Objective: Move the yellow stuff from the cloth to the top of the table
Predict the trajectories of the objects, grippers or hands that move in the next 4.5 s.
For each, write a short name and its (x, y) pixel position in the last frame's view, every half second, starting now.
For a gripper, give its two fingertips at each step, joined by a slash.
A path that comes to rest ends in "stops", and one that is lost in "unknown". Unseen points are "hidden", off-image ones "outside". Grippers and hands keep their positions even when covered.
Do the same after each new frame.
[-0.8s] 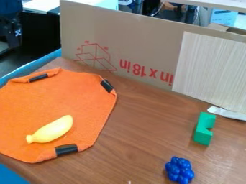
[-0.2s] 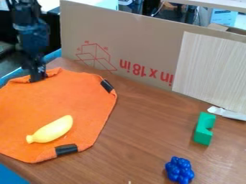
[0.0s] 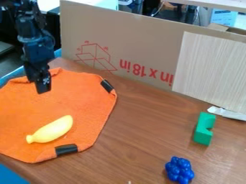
yellow toy banana: (51, 129) (51, 129) (51, 130) (51, 130) (58, 126) (77, 115) (96, 104) (123, 104) (139, 112) (143, 115)
black robot gripper: (44, 92)/(32, 81) (54, 108)/(41, 96) (60, 122)/(46, 109) (60, 132)/(47, 118) (67, 133)/(55, 120) (86, 122)/(74, 109) (105, 110)/(93, 99) (131, 111)/(119, 100) (148, 119)/(134, 107) (155, 118)/(138, 103)

